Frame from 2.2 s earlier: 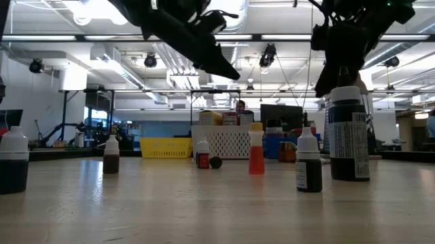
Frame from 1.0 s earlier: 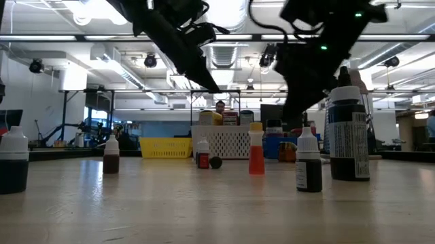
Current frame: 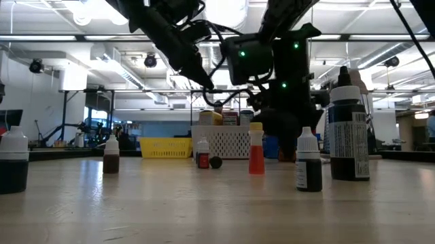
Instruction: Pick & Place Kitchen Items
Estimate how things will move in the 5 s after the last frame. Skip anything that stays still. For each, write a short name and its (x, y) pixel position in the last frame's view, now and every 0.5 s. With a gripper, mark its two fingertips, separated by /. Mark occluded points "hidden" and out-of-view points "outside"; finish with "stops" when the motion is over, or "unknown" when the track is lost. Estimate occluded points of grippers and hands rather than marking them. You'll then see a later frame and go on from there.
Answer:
orange snack packet: (288, 152) (289, 152) (289, 151) (292, 147) (304, 125) (290, 91) (287, 98) (287, 116) (287, 124) stops
robot's left gripper: (211, 86)/(210, 87) (210, 86)/(210, 87) (211, 86)/(210, 87) (209, 87)/(209, 88) (209, 79)/(208, 77) (202, 49)/(202, 40) (192, 27)/(190, 13) (191, 24)/(188, 9) stops
robot's right gripper: (290, 159)/(303, 148) (305, 167)/(317, 155) (310, 169)/(319, 158) (319, 166)/(319, 165) (319, 122)/(319, 122) (295, 73)/(295, 73) (296, 88)/(296, 88) (293, 110)/(293, 109) (294, 112)/(294, 112) stops

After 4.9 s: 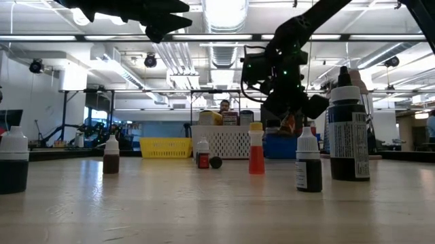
orange snack packet: (288, 126) (290, 129) (291, 131) (293, 134) stops
robot's left gripper: (191, 24)/(188, 10) (191, 24)/(188, 10) (191, 24)/(188, 10) (191, 25)/(188, 11) (188, 31)/(186, 16) (161, 25)/(158, 10) (154, 40)/(151, 26) (150, 38)/(150, 29) (150, 32)/(149, 24) (149, 31)/(149, 21) (148, 36)/(142, 22)
robot's right gripper: (293, 114)/(293, 114) (294, 121)/(294, 121) (295, 124)/(295, 124) (296, 127)/(290, 124) (289, 107)/(281, 100) (278, 60)/(278, 58) (314, 3)/(314, 4) outside outside outside outside

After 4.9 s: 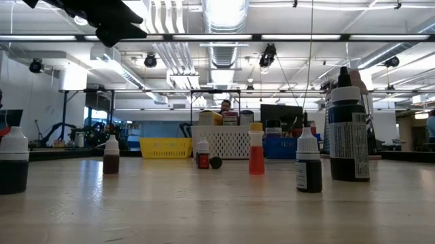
robot's left gripper: (146, 37)/(142, 23) (153, 33)/(147, 19) (153, 40)/(147, 26) (150, 37)/(136, 22) (129, 53)/(114, 36) outside (157, 37)/(155, 24) (177, 86)/(178, 74) (189, 93)/(192, 83) (191, 107)/(197, 99) (194, 117)/(204, 108)

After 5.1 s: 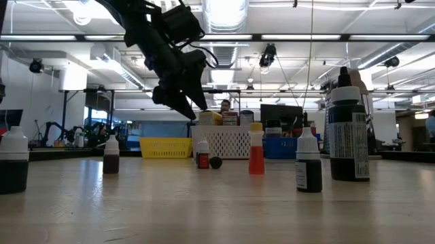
small dark dropper bottle with white cap: (200, 152) (200, 152) (200, 152) (200, 152) (200, 152) (200, 152) (200, 152) (198, 150) (189, 128) (180, 107) (176, 104)
robot's left gripper: (191, 118)/(203, 109) (188, 125)/(202, 120) (189, 141)/(204, 139) (193, 143)/(207, 141) (193, 144)/(203, 143) (194, 146)/(204, 145) (196, 146)/(203, 145) (196, 144)/(201, 143) (183, 113)/(187, 112) (178, 88)/(181, 87) (176, 114)/(177, 113)

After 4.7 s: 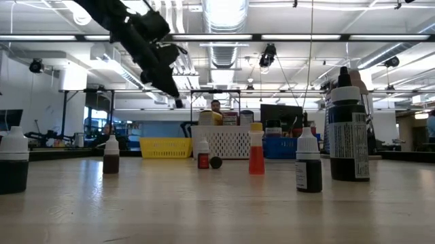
small dark dropper bottle with white cap: (177, 98) (175, 107) (174, 116) (178, 125) (182, 133) (179, 136) (172, 144) (171, 146) (167, 145) (168, 143) (173, 126)
robot's left gripper: (175, 96)/(177, 95) (176, 119)/(177, 118) (174, 121)/(175, 121) (174, 135)/(180, 135) (180, 133)/(182, 135) (180, 136)/(180, 138) (179, 148)/(179, 151) (175, 146)/(175, 150) (172, 151)/(171, 154) (171, 150)/(171, 151) (174, 133)/(174, 134)

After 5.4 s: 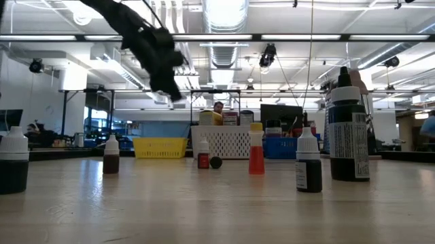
small dark dropper bottle with white cap: (176, 96) (191, 76) (203, 104) (215, 141) (219, 149) (220, 152) (225, 159) (232, 160) (245, 161) (248, 161) (251, 161)
robot's left gripper: (179, 97)/(180, 96) (185, 75)/(184, 72) (205, 104)/(206, 101) (216, 146)/(217, 144) (212, 173)/(212, 171) (211, 176)/(212, 174) (224, 154)/(225, 149) (197, 131)/(204, 127) (200, 102)/(201, 92) (204, 121)/(204, 118) (200, 137)/(200, 135)

